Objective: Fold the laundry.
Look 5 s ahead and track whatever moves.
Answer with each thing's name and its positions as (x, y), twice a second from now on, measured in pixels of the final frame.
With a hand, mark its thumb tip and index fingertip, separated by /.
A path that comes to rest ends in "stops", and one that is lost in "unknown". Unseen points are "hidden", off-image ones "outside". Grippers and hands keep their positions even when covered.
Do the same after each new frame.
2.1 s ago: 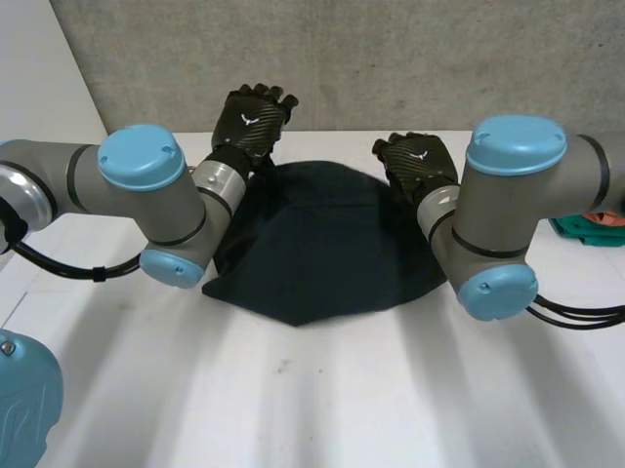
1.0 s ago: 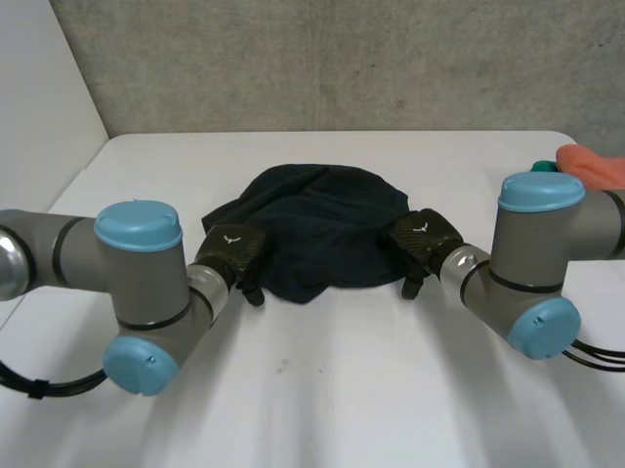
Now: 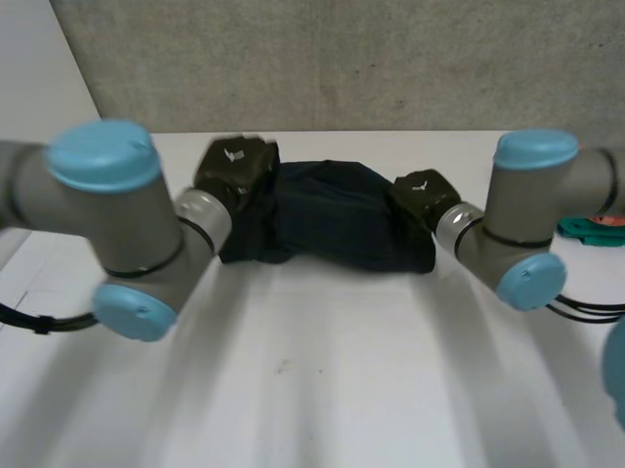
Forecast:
dark shorts: (325, 216) (297, 236) (300, 236) (307, 242) (330, 277) (327, 282) (327, 286) (329, 260) (330, 190) (330, 122) (327, 184)
left robot hand: (264, 205)/(274, 180) (259, 196)/(270, 169) (265, 213)/(276, 186) (255, 237)/(267, 211) (235, 319)/(250, 280) (223, 341)/(238, 268) (218, 378)/(237, 321) (206, 316)/(222, 280) (188, 161)/(203, 128) (201, 69)/(210, 39) (223, 208)/(237, 174)
right robot hand: (410, 234)/(393, 205) (407, 313)/(388, 240) (397, 323)/(394, 253) (417, 264)/(402, 231) (444, 299)/(422, 269) (441, 304)/(417, 271) (439, 307)/(416, 273) (456, 262)/(431, 230) (482, 146)/(457, 116) (454, 68)/(434, 34) (434, 188)/(413, 154)

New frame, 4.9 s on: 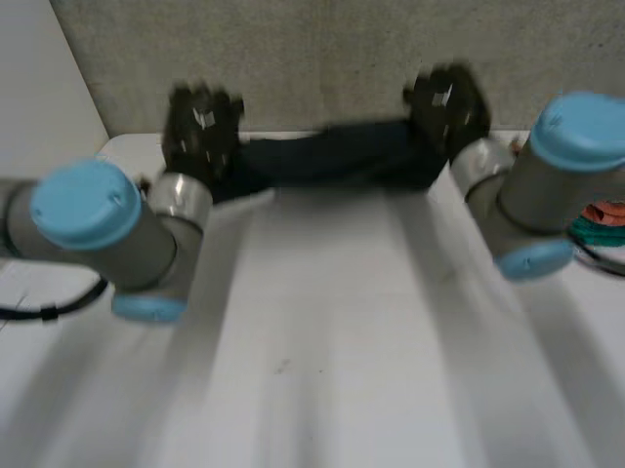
dark shorts: (322, 161) (344, 278) (337, 298) (316, 318) (316, 318) (316, 318) (314, 319) (317, 321) (328, 332) (340, 343) (350, 334)
left robot hand: (225, 171)/(236, 137) (218, 359)/(242, 322) (207, 304)/(243, 205) (230, 267)/(245, 220) (239, 262)/(253, 229) (234, 262)/(247, 236) (212, 279)/(228, 245) (202, 289)/(221, 233) (203, 343)/(222, 295) (204, 397)/(224, 357) (223, 379)/(242, 339)
right robot hand: (432, 146)/(412, 112) (444, 356)/(416, 324) (464, 380)/(434, 346) (463, 381)/(431, 344) (463, 382)/(431, 345) (463, 382)/(431, 345) (463, 382)/(431, 345) (469, 383)/(437, 346) (490, 395)/(457, 358) (510, 407)/(478, 371) (517, 370)/(489, 327)

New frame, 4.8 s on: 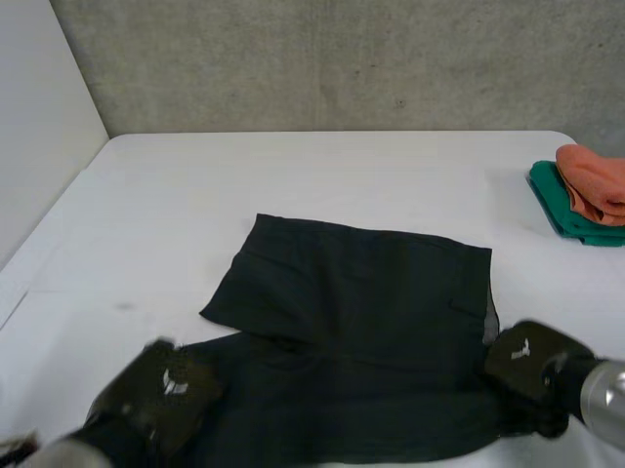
dark shorts: (347, 349) (356, 311) (363, 280) (363, 280) (402, 290) (415, 296) (420, 299) (420, 299) (403, 298) (414, 299) (425, 299)
left robot hand: (205, 429)/(225, 395) (251, 304)/(268, 255) (274, 195)/(297, 119) (256, 265)/(273, 168) (246, 260)/(265, 162) (227, 254)/(241, 155) (217, 254)/(231, 155) (222, 263)/(237, 164) (222, 264)/(237, 165) (217, 258)/(232, 159) (219, 263)/(235, 164)
right robot hand: (522, 414)/(490, 378) (509, 303)/(486, 249) (509, 193)/(499, 115) (476, 344)/(467, 275) (550, 317)/(535, 273) (398, 305)/(370, 255) (411, 320)/(383, 259) (570, 342)/(553, 285) (521, 281)/(499, 243) (386, 275)/(355, 227) (470, 321)/(446, 256)

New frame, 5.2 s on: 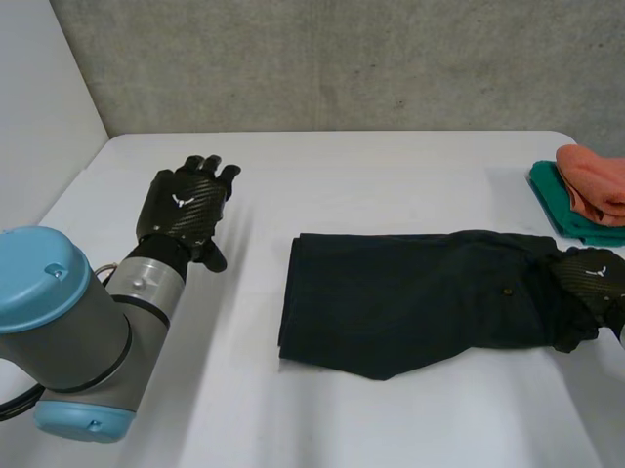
dark shorts: (425, 299) (426, 298) (401, 297) (375, 295) (360, 295) (359, 295) (356, 297) stops
left robot hand: (222, 268)/(237, 169) (224, 275)/(240, 177) (223, 273)/(239, 176) (223, 272)/(239, 174) (246, 278)/(263, 191) (306, 294)/(325, 237) (314, 336)/(333, 283) (308, 291)/(336, 210) (302, 322)/(318, 255) (306, 247)/(362, 147) (296, 252)/(359, 148)
right robot hand: (562, 347)/(545, 273) (569, 320)/(551, 278) (522, 289)/(504, 227) (474, 258)/(458, 175) (440, 250)/(423, 157) (426, 274)/(407, 190) (386, 301)/(368, 233) (382, 312)/(363, 244) (402, 307)/(382, 237) (406, 305)/(371, 215) (367, 367)/(335, 284)

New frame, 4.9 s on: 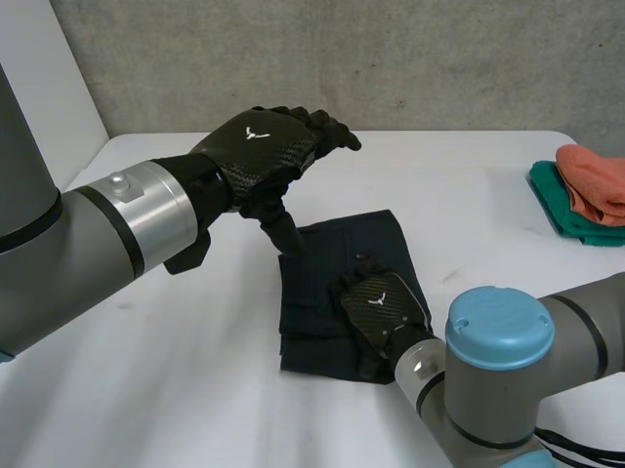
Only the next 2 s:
dark shorts: (353, 300) (349, 287) (367, 252) (491, 192) (586, 39)
right robot hand: (368, 373)/(336, 291) (363, 341)/(330, 260) (384, 292)/(354, 238) (493, 254)/(462, 210) outside

